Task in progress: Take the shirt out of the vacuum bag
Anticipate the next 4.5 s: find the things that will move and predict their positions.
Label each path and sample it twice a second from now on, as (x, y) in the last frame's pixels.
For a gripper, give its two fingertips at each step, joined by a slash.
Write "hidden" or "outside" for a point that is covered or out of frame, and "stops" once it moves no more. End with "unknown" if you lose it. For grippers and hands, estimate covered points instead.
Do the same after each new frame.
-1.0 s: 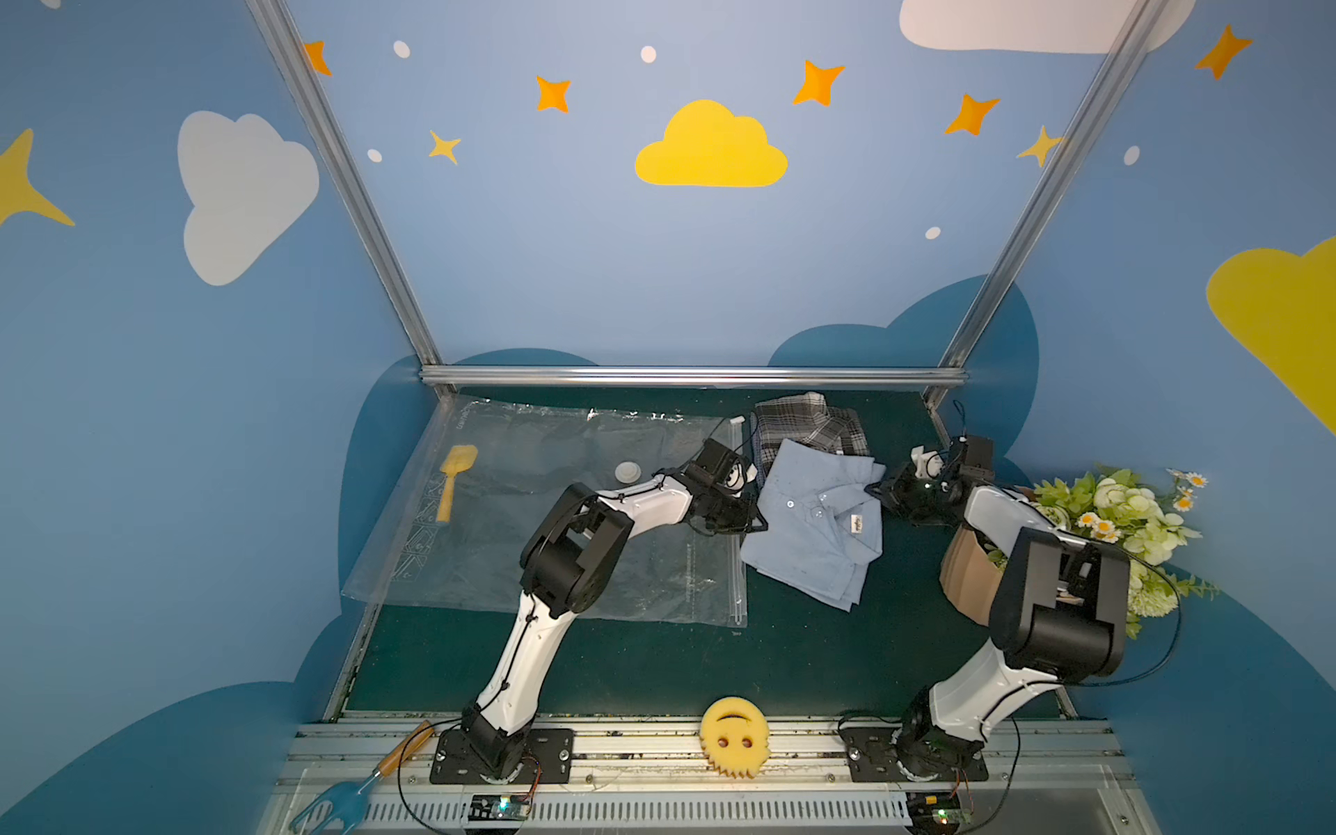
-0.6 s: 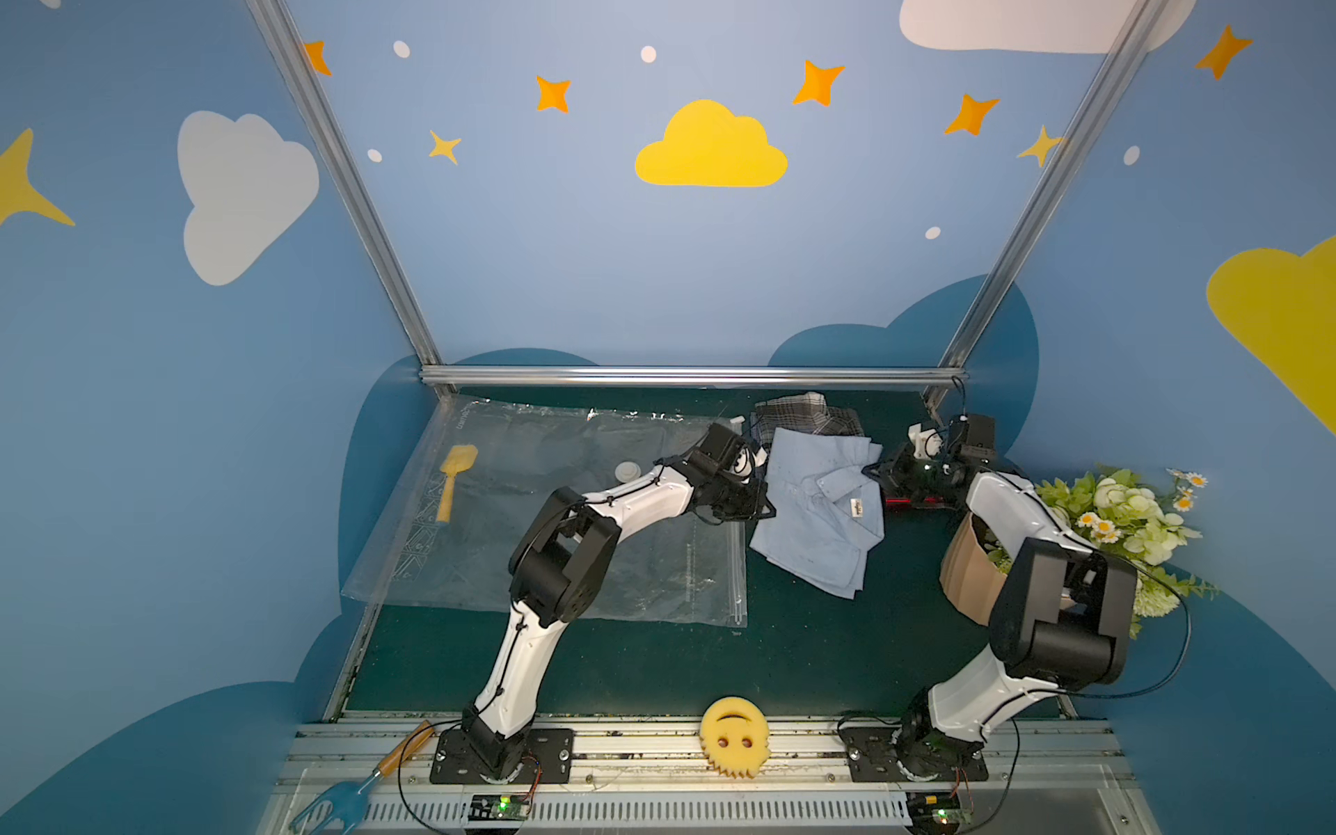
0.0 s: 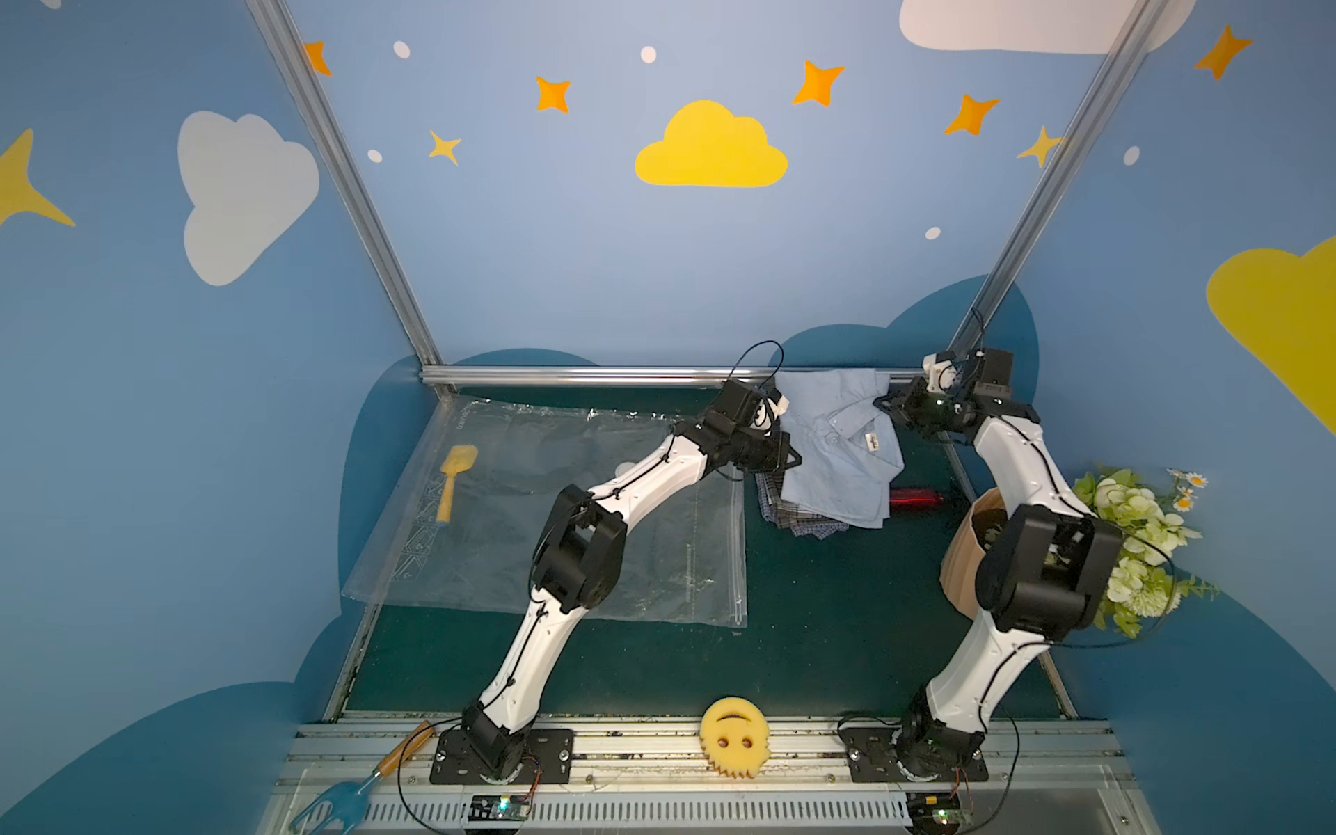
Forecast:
robot's left gripper: (797, 459)/(799, 459) (781, 471)/(783, 471) (775, 478)/(786, 477) (752, 480)/(771, 477) (666, 458)/(685, 453) (603, 487)/(625, 477) (536, 479)/(570, 465) (481, 504)/(523, 484) (473, 516)/(523, 498) (491, 512)/(540, 500)
robot's right gripper: (876, 402)/(876, 402) (861, 405)/(861, 405) (853, 406)/(859, 414) (864, 387)/(875, 400) (818, 401)/(824, 410) (819, 409)/(825, 418) (852, 390)/(862, 396) (873, 508)/(895, 513) (874, 506)/(897, 510) (856, 508)/(885, 510)

